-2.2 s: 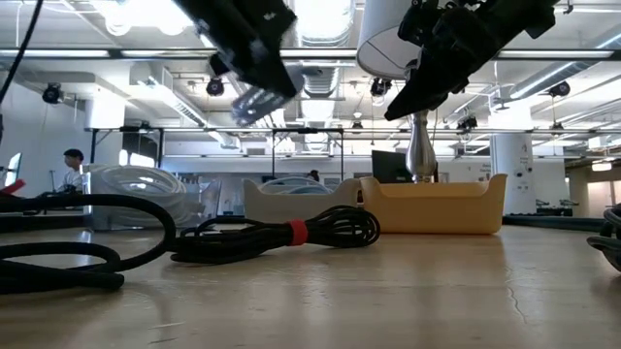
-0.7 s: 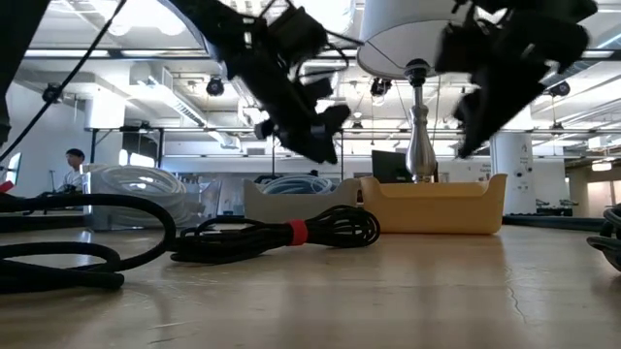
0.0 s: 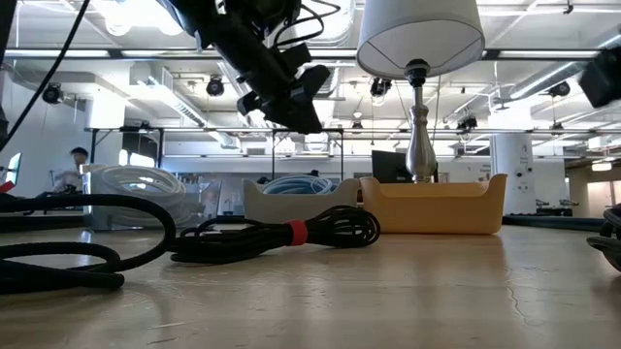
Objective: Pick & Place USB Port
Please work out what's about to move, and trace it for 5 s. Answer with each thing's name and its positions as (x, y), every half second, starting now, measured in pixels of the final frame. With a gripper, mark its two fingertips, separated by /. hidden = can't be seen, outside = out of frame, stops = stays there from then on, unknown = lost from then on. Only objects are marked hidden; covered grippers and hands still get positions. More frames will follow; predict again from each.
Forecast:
light blue coiled cable: hidden hidden hidden (524, 100) (376, 90) (321, 131) (310, 163) (306, 171) (303, 178) stops
black bundled cable: (613, 239) (600, 242) (592, 244) (618, 240) hidden hidden hidden hidden hidden hidden hidden
robot's left gripper: (307, 131)/(317, 130) (307, 131)/(317, 130) (307, 131)/(318, 130) (309, 111)/(319, 109) (294, 61)/(302, 58) (283, 65)/(291, 63) (281, 67)/(289, 65) (277, 76)/(284, 75) (269, 107)/(275, 104) (252, 135)/(258, 132) (253, 133)/(259, 130)
robot's right gripper: outside outside outside (512, 97)/(512, 97) (380, 74)/(380, 74) (333, 134)/(334, 134) (321, 163)/(322, 163) (320, 171)/(325, 169) (336, 142)/(340, 140) (383, 148)/(380, 150) (577, 162)/(539, 174)

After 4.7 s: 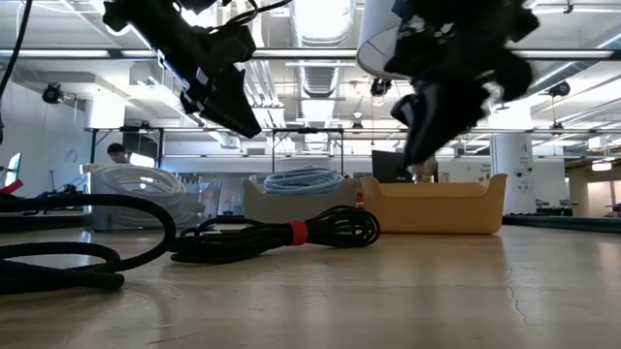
black bundled cable: hidden hidden hidden hidden (613, 209) (461, 146) (426, 140) (434, 189) hidden hidden hidden
robot's right gripper: (416, 160)/(407, 163) outside/(607, 179) outside outside outside (469, 144)/(466, 143) (446, 136)/(446, 135) (450, 185)/(450, 183) (434, 188)/(433, 182) (391, 126)/(386, 128) (349, 176)/(339, 180)

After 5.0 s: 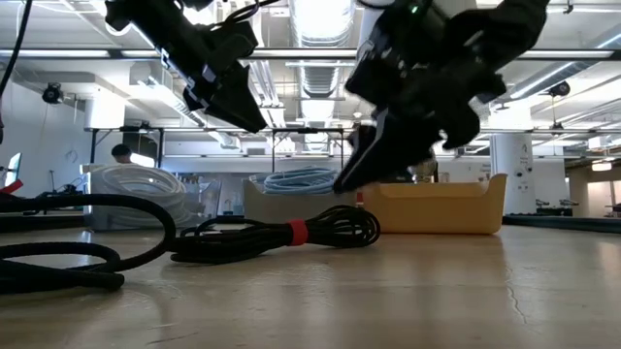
black cable with red strap: (277, 235) (275, 232) (298, 187) (366, 143) (415, 155) (428, 185) (431, 198) stops
robot's left gripper: (257, 129)/(264, 126) (257, 129)/(263, 126) (256, 130)/(262, 127) (255, 131)/(261, 128) (256, 130)/(262, 127) (258, 128)/(265, 125) (260, 127)/(267, 122) (243, 92)/(245, 71) (105, 173)/(86, 142) (72, 210)/(44, 189) (111, 148)/(96, 125)
robot's right gripper: (348, 184)/(338, 187) (335, 244)/(327, 244) (359, 197)/(358, 198) (419, 147)/(419, 147) (459, 153)/(459, 153) (457, 179)/(457, 178) (446, 167)/(446, 164) (415, 135)/(417, 135) (409, 130)/(411, 131) (404, 125)/(406, 127) (403, 124)/(405, 126)

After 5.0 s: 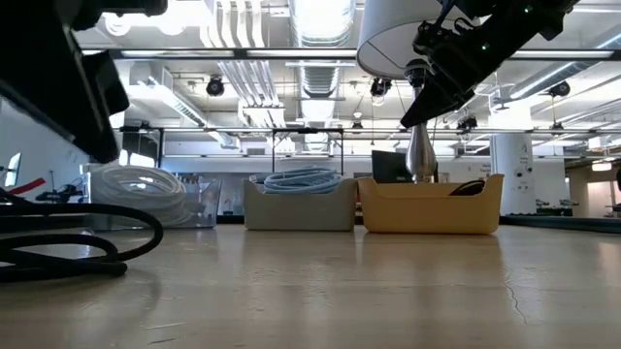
black braided looped cable: (67, 243) (67, 243) (67, 242) (120, 228) (209, 205) (266, 193) (273, 194) (285, 198) (305, 207) (338, 196) (386, 177)
robot's left gripper: (111, 148)/(96, 125) (90, 176)/(78, 162) (62, 231)/(46, 224) (118, 219)/(118, 219) (267, 176)/(267, 176) (319, 153)/(319, 153) (320, 152)/(321, 151) (327, 147)/(327, 147) (324, 151)/(325, 149) (317, 155)/(322, 153) (313, 158)/(318, 156)
robot's right gripper: (403, 124)/(405, 126) (405, 127)/(407, 129) (407, 130)/(408, 132) (405, 125)/(405, 128) (388, 117)/(379, 123) (361, 140)/(347, 144) (348, 128)/(335, 131) (348, 151)/(344, 151) (364, 174)/(364, 174) (395, 172)/(395, 172) (442, 110)/(442, 110)

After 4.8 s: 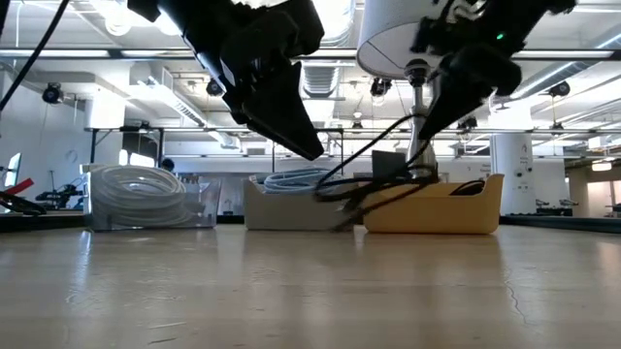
black braided looped cable: (377, 176) (398, 179) (420, 181) (441, 183) stops
robot's left gripper: (315, 157)/(320, 155) (313, 158)/(318, 156) (313, 158)/(318, 156) (318, 133)/(323, 128) (254, 33)/(257, 27) (191, 69)/(192, 62) (165, 71)/(165, 64) (156, 86)/(156, 80) (155, 90)/(155, 84) (155, 93)/(154, 88) (155, 100)/(154, 93)
robot's right gripper: (421, 138)/(420, 138) (454, 84)/(454, 84) (472, 143)/(472, 143) (460, 132)/(461, 129) (444, 65)/(441, 68) (457, 55)/(452, 58) (493, 31)/(486, 36) (495, 29)/(491, 36) (494, 58)/(487, 64) (496, 71)/(489, 76) (496, 92)/(490, 95)

